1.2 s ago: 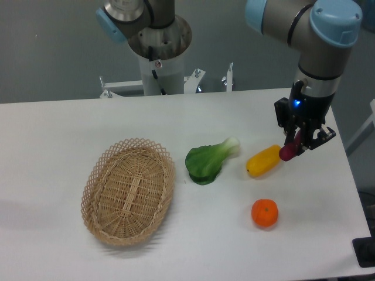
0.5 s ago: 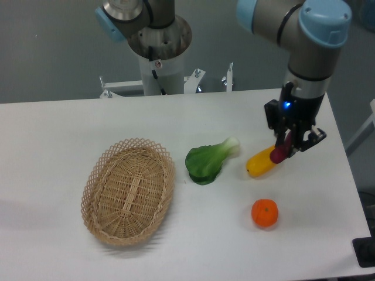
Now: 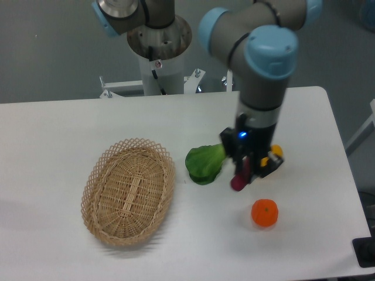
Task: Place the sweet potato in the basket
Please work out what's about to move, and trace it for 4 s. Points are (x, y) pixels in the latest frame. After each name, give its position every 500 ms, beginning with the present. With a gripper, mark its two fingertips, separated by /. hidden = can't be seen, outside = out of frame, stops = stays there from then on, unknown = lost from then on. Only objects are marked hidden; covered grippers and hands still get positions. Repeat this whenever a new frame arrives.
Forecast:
purple sweet potato: (243, 174) (177, 191) (141, 187) (130, 186) (126, 187) stops
gripper: (251, 181)/(238, 173) (187, 198)/(174, 190) (145, 195)/(136, 187) (132, 193)/(124, 185) (134, 198)/(118, 182) (152, 198)/(127, 182) (206, 193)/(172, 185) (268, 162)/(233, 147) (285, 143)/(249, 127)

